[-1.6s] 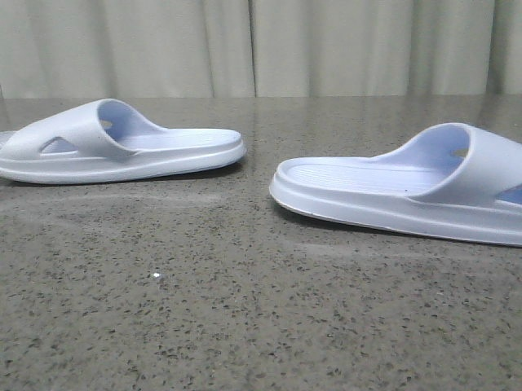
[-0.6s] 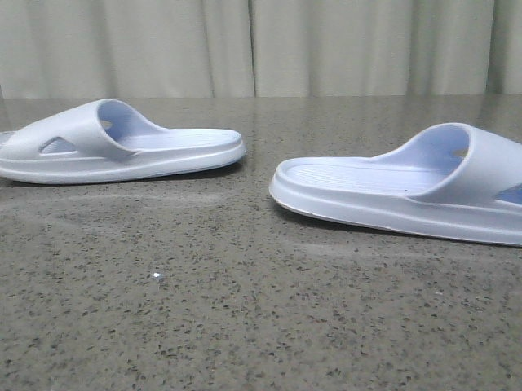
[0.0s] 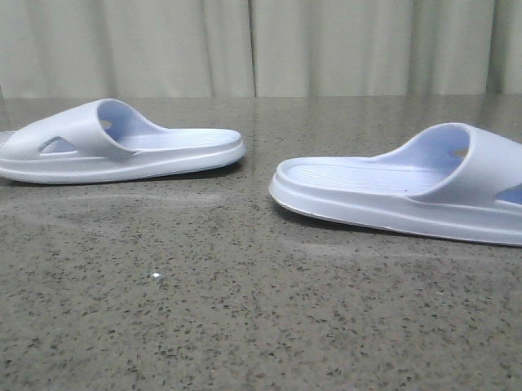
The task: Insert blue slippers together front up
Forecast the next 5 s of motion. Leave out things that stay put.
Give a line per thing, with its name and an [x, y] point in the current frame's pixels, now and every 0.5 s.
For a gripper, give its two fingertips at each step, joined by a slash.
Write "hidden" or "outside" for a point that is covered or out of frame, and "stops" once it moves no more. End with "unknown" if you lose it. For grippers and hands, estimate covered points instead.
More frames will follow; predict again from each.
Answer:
light blue slipper: [114, 148] [114, 148] [114, 148] [114, 148] [114, 148] [114, 148] [114, 148] [114, 148] [104, 142] [91, 134] [79, 116]
light blue slipper: [428, 189] [428, 189] [428, 189] [428, 189] [428, 189] [425, 187] [424, 187] [424, 187] [420, 185] [414, 182] [368, 51]

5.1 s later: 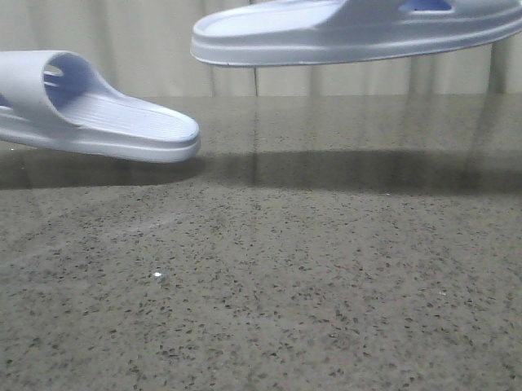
light blue slipper: [77, 112] [109, 93] [135, 83] [139, 108] [140, 121] [135, 134] [158, 145] [162, 152] stops
light blue slipper: [359, 24] [338, 39] [312, 56] [263, 86] [239, 104] [232, 119] [248, 115] [243, 114] stops
left gripper: outside outside [18, 39]/[6, 65] [50, 39]/[26, 65] [50, 66]/[27, 91] [40, 86]/[18, 110] [72, 88]/[43, 116] [60, 34]/[21, 57] outside outside outside
right gripper: outside outside [431, 51]/[444, 70] [369, 79]/[382, 95] [364, 70]/[375, 90] [385, 48]/[394, 75] [396, 54]/[406, 79] [435, 44]/[443, 64] outside outside outside

